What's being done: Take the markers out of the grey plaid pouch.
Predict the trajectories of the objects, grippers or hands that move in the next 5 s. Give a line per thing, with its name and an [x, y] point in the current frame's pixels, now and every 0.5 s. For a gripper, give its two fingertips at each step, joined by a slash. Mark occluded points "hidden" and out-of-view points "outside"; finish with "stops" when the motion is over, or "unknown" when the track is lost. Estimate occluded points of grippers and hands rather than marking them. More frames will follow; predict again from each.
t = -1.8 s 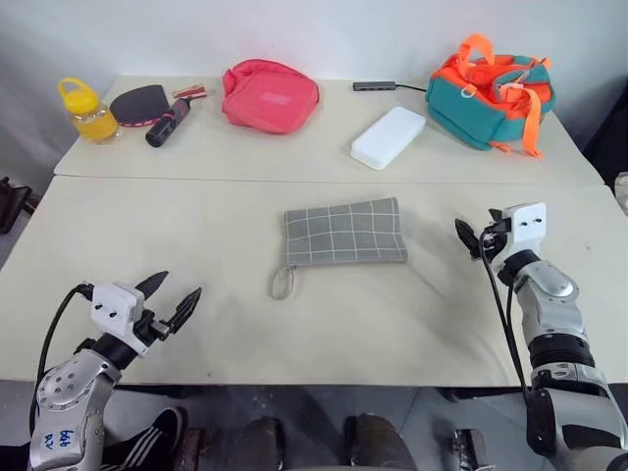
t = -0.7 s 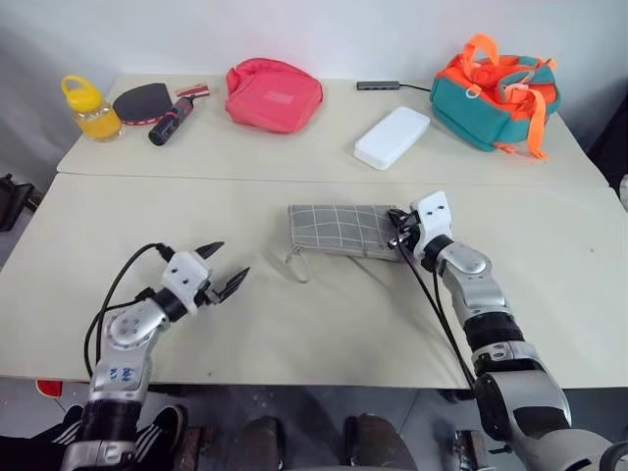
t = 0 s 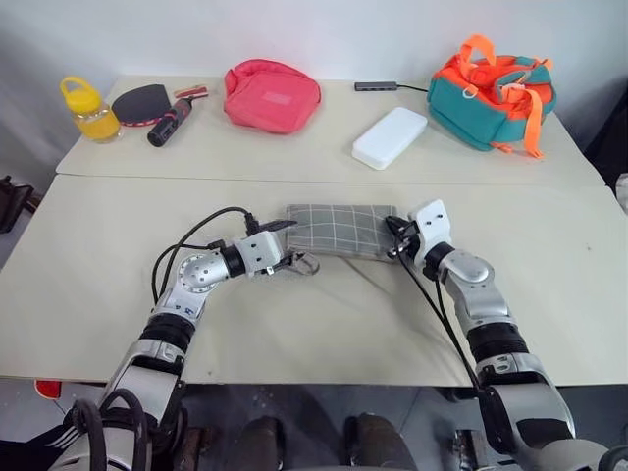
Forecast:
grey plaid pouch: [344, 231] [345, 231] [353, 233] [361, 235] [360, 234] [360, 235] [362, 235] [364, 235] [365, 234] [364, 233] [358, 233]
left gripper: [297, 222]/[303, 254] [306, 235]/[300, 242] [313, 241]/[308, 247] [320, 246]/[315, 251] [311, 233]/[313, 253] [309, 235]/[312, 255] [313, 249]/[312, 256] [321, 249]/[318, 257] [324, 251]/[320, 259] [323, 252]/[319, 260] [316, 252]/[312, 261]
right gripper: [385, 219]/[389, 216] [388, 222]/[391, 219] [374, 237]/[377, 225] [361, 253]/[363, 232] [366, 246]/[361, 233] [367, 248]/[362, 236] [365, 253]/[366, 233] [341, 288]/[351, 258] [319, 292]/[335, 266] [311, 281]/[324, 267] [330, 275]/[334, 270]

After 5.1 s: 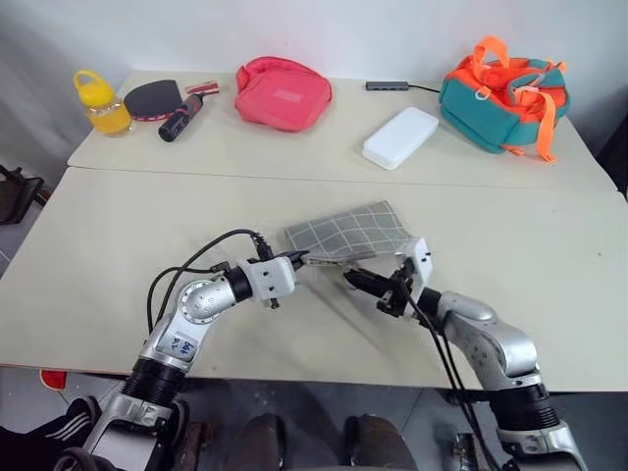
grey plaid pouch: [350, 235] [340, 234] [340, 232] [340, 231] [345, 231] [351, 236] [350, 240] [358, 238] [382, 248] [386, 254] [384, 255]
left gripper: [309, 251]/[305, 260] [290, 246]/[287, 256] [289, 244]/[287, 254] [289, 242]/[290, 251] [295, 240]/[296, 249] [297, 245]/[300, 254] [299, 246]/[302, 256] [313, 251]/[317, 260] [341, 254]/[344, 259] stops
right gripper: [343, 274]/[348, 270] [397, 262]/[401, 258] [395, 260]/[401, 252] [363, 212]/[368, 202] [333, 237]/[336, 232] [324, 246]/[333, 236] [333, 261]/[342, 229] [340, 252]/[346, 234] [362, 253]/[368, 241] [365, 261]/[371, 248] [363, 263]/[368, 253]

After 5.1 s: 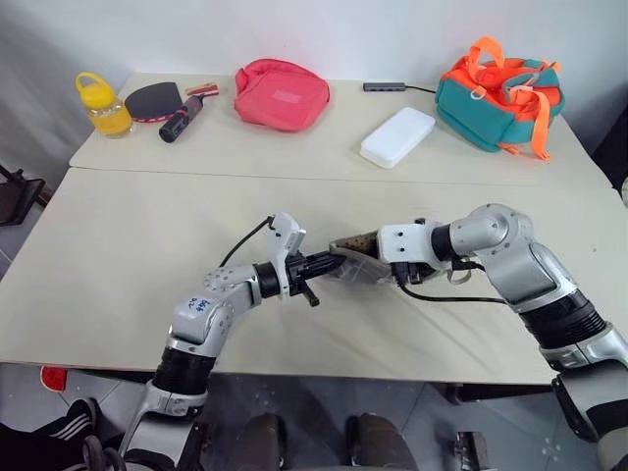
grey plaid pouch: [384, 255] [383, 248] [367, 206] [331, 214] [290, 210] [305, 214] [317, 214] [331, 220] [347, 234] [357, 256] [348, 253]
green highlighter: hidden hidden [379, 201] [369, 195] [397, 208] [403, 240] [408, 250] [409, 248] [410, 250] [411, 259] [409, 261]
left gripper: [343, 254]/[346, 258] [339, 244]/[342, 248] [319, 222]/[322, 230] [276, 214]/[279, 221] [240, 229]/[242, 236] [246, 219]/[251, 227] [258, 216]/[264, 219] [280, 226]/[285, 230] [295, 242]/[300, 245] [305, 263]/[309, 267] [302, 255]/[306, 258]
right gripper: [362, 263]/[367, 253] [367, 250]/[371, 243] [359, 213]/[365, 198] [369, 206]/[377, 187] [394, 217]/[402, 204] [401, 246]/[408, 230] [376, 189]/[389, 149] [323, 218]/[328, 209] [352, 229]/[354, 219] [350, 253]/[352, 243] [331, 257]/[333, 243]

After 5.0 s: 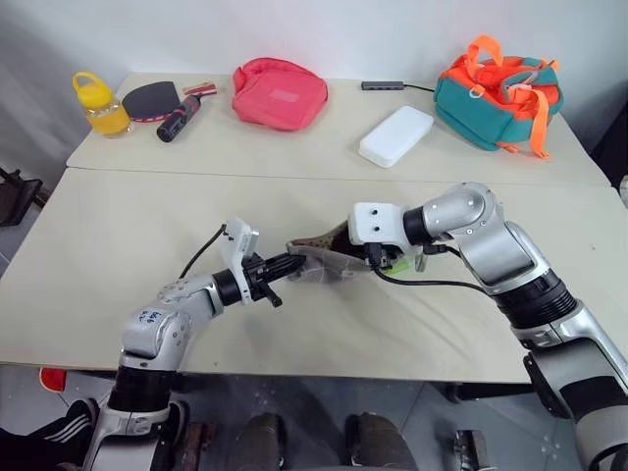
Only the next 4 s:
grey plaid pouch: [348, 253] [344, 253] [343, 254] [335, 238] [324, 219] [285, 191] [256, 192] [269, 208] [275, 208]
green highlighter: [409, 261] [408, 262] [408, 263] [410, 263] [413, 263] [420, 266] [415, 265] [417, 265] [423, 266]
black marker with red cap: hidden hidden hidden hidden hidden [357, 150] [386, 233] [384, 244] [390, 244]
left gripper: [302, 255]/[306, 258] [301, 253]/[306, 256] [301, 253]/[306, 256] [289, 241]/[294, 244] [274, 225]/[279, 230] [233, 197]/[237, 200] [213, 209]/[223, 223] [203, 245]/[231, 267] [163, 264]/[203, 284]
right gripper: [331, 257]/[333, 243] [325, 259]/[327, 246] [323, 259]/[325, 251] [327, 232]/[328, 223] [332, 198]/[332, 188] [347, 157]/[346, 145] [374, 240]/[378, 220] [381, 256]/[397, 226] [401, 257]/[429, 229]

